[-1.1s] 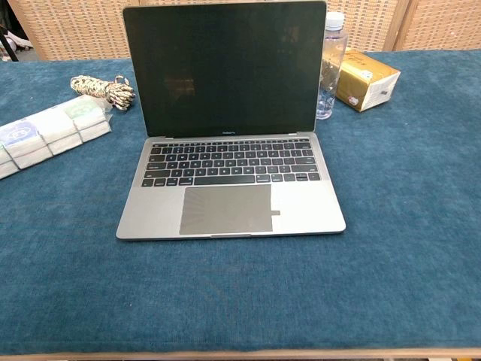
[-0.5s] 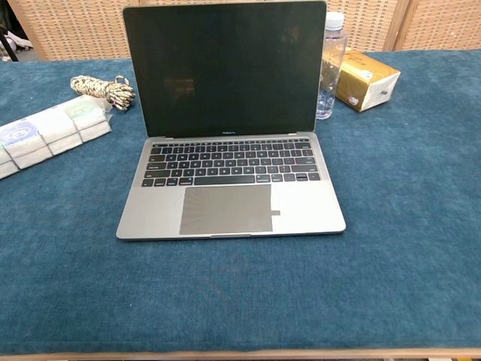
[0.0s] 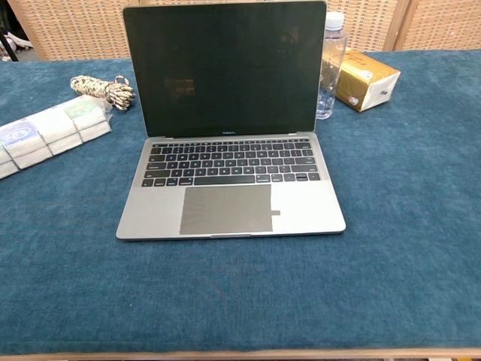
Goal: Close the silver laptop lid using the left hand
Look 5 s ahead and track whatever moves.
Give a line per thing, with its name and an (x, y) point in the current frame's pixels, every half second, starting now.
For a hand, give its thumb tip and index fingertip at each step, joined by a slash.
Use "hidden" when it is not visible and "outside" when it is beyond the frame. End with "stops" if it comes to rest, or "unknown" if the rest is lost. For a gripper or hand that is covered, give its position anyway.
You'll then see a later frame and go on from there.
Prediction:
silver laptop: (229, 121) (229, 121) (229, 121) (229, 122) (227, 122) (222, 127) (221, 143) (224, 172) (227, 188) stops
five-fingered robot hand: outside outside outside (225, 0)/(208, 18) (223, 0)/(204, 19) (217, 4)/(197, 28) (212, 37)/(196, 57) (210, 94)/(198, 113) (213, 139)/(202, 157) (206, 147)/(201, 149) (159, 69)/(178, 25)

